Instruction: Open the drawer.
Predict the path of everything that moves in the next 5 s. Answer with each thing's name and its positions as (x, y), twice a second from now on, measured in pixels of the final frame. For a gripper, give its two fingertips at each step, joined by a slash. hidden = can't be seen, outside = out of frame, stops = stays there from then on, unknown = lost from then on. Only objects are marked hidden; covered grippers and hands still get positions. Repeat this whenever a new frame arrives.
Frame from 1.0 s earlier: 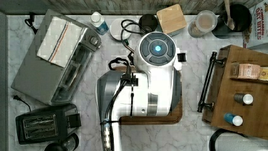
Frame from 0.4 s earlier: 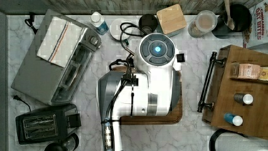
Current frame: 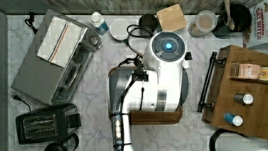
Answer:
gripper: (161, 78)/(143, 66) (187, 70)/(169, 60) (214, 65)/(196, 55) (215, 69)/(196, 62) (220, 71)/(201, 66) (221, 78)/(203, 72) (215, 82)/(197, 74) (213, 84)/(197, 77) (211, 85)/(196, 78) (209, 84)/(193, 77) (207, 84)/(191, 77)

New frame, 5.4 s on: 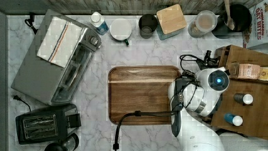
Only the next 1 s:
wooden drawer with black handle: (236, 89) (222, 85) (202, 80)
gripper: (203, 82)/(189, 74) (190, 78)/(176, 70) (170, 73)/(155, 66)

